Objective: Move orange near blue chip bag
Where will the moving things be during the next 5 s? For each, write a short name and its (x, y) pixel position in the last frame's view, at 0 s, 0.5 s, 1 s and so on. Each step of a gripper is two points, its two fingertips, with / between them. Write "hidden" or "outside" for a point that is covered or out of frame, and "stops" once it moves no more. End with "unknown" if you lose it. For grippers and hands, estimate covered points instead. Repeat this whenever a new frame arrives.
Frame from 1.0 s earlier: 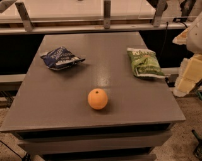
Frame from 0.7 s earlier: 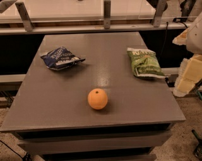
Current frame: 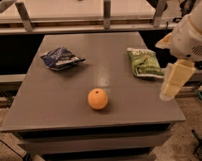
orange: (98, 99) (98, 99) (98, 99) (98, 99) (98, 99) (98, 99) (98, 99) (98, 98) (97, 98) (94, 87) (91, 76)
robot gripper: (165, 98)/(156, 46) (142, 105)/(131, 53) (116, 110)/(106, 62) (99, 116)/(91, 71) (101, 117)/(91, 71) (100, 113)/(93, 80) (99, 109)/(94, 88) (99, 108)/(94, 87) (98, 108)/(94, 86) (95, 97)/(91, 77) (91, 85)/(88, 67)

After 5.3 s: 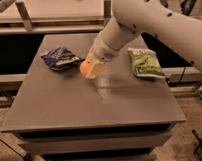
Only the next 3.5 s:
orange: (88, 69) (82, 68) (79, 67) (78, 67) stops
robot gripper: (89, 78)/(86, 61) (83, 76)/(80, 60) (80, 76)/(77, 60) (79, 76)/(77, 60) (79, 76)/(76, 60) (81, 79)/(75, 57) (83, 81)/(76, 51) (86, 82)/(78, 46)

